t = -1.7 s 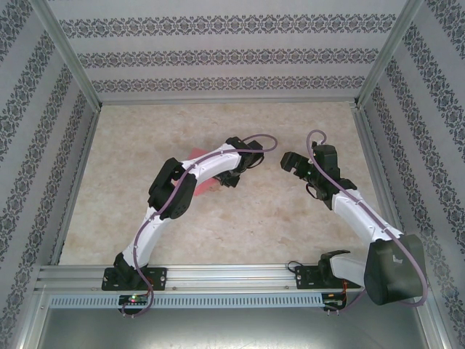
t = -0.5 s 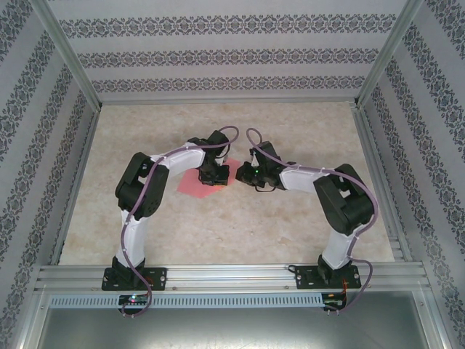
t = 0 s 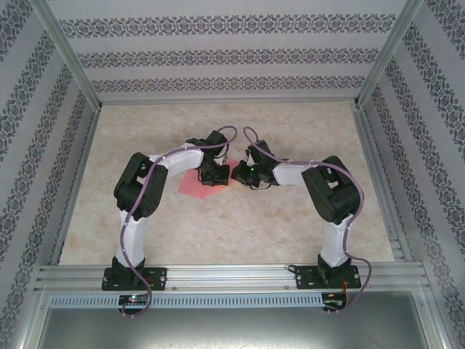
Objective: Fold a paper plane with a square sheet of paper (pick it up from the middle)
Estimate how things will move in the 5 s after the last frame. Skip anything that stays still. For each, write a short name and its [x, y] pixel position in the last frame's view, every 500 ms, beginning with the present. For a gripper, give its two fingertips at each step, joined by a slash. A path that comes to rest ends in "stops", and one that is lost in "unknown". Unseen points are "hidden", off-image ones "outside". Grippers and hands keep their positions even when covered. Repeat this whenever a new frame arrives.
pink square paper sheet: [209, 175] [210, 175] [211, 174] [214, 173] [221, 175] [221, 181] [221, 181] [220, 182] [226, 183] stops
robot's left gripper: [223, 185]/[225, 185] [184, 186]/[204, 177] [178, 189]/[200, 179] [187, 186]/[208, 176] [208, 181]/[224, 171] [211, 179]/[227, 169] [169, 179]/[189, 165] [164, 183]/[184, 169] [175, 184]/[191, 173] [211, 180]/[219, 177] [219, 187]/[222, 187]
robot's right gripper: [233, 177]/[234, 178] [233, 179]/[234, 180] [233, 179]/[234, 180] [233, 179]/[234, 180] [233, 179]/[234, 179] [251, 160]/[255, 163] [208, 179]/[212, 179] [204, 189]/[209, 189] [218, 199]/[223, 198] [236, 181]/[248, 183] [240, 184]/[252, 188]

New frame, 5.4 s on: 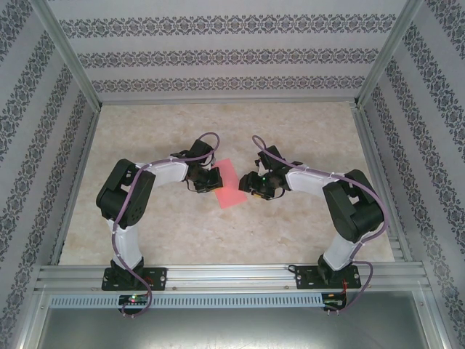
robot's left gripper: [220, 188]/[221, 187] [220, 188]/[221, 187] [220, 188]/[220, 188] [220, 188]/[220, 188] [220, 188]/[220, 187] [223, 183]/[223, 183] [220, 186]/[220, 186] [221, 185]/[222, 185] [221, 185]/[223, 184] [222, 172]/[224, 172] [221, 179]/[223, 179]
robot's right gripper: [241, 189]/[252, 193] [239, 190]/[248, 194] [237, 195]/[245, 198] [237, 194]/[243, 197] [234, 187]/[239, 190] [239, 199]/[239, 199] [235, 200]/[237, 201] [236, 198]/[240, 201] [237, 197]/[237, 197] [233, 194]/[233, 194] [226, 189]/[226, 189]

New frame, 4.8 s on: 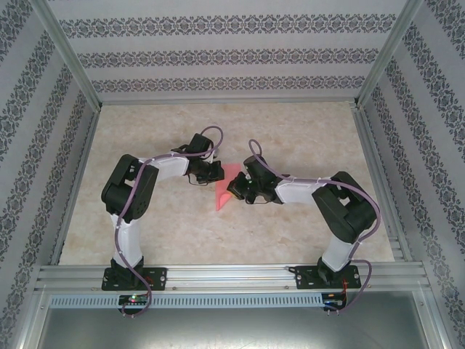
robot's left gripper: [221, 179]/[223, 178] [221, 179]/[223, 179] [221, 179]/[223, 179] [222, 177]/[223, 177] [221, 178]/[222, 177] [221, 179]/[222, 178] [221, 178]/[222, 178] [198, 171]/[203, 169] [200, 176]/[206, 174] [211, 184]/[215, 182] [214, 187]/[218, 185]
robot's right gripper: [229, 190]/[229, 190] [226, 190]/[226, 190] [223, 189]/[223, 189] [224, 190]/[224, 190] [225, 191]/[225, 191] [224, 190]/[224, 190] [224, 190]/[224, 190] [221, 188]/[224, 191] [218, 186]/[224, 191] [219, 188]/[223, 191] [221, 190]/[223, 191]

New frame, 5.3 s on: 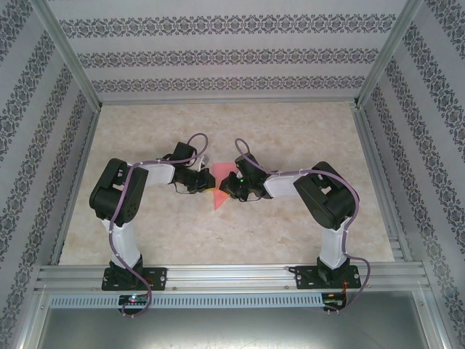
robot's left gripper: [216, 187]/[217, 187] [215, 187]/[216, 187] [214, 185]/[214, 185] [214, 185]/[214, 185] [213, 185]/[214, 185] [209, 179]/[214, 177] [217, 188]/[218, 188] [219, 197]/[219, 197] stops

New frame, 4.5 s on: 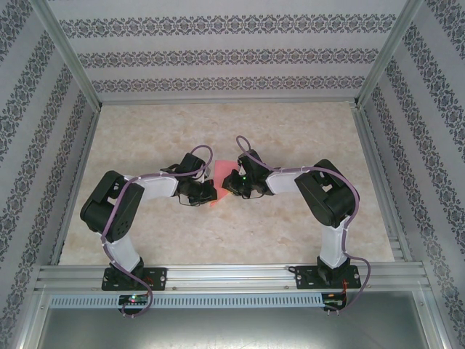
robot's right gripper: [223, 188]/[225, 189] [223, 188]/[225, 189] [224, 188]/[225, 189] [224, 188]/[225, 189] [224, 188]/[225, 189] [224, 188]/[225, 189] [224, 188]/[225, 189] [224, 186]/[226, 187] [219, 193]/[219, 193] [221, 193]/[221, 193] [237, 174]/[237, 174]

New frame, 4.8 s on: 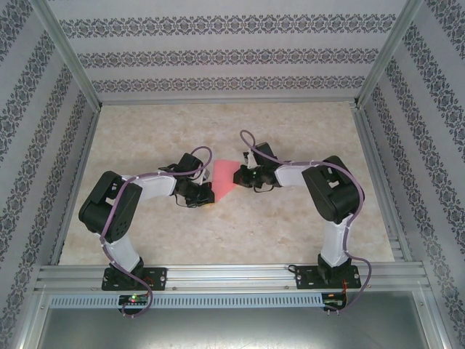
robot's right gripper: [234, 181]/[234, 181] [220, 183]/[221, 183] [235, 180]/[235, 180] [226, 180]/[226, 180] [220, 189]/[220, 189] [221, 190]/[221, 190] [220, 189]/[220, 189] [220, 187]/[220, 187] [216, 194]/[216, 194] [215, 195]/[215, 195] [222, 193]/[222, 193]

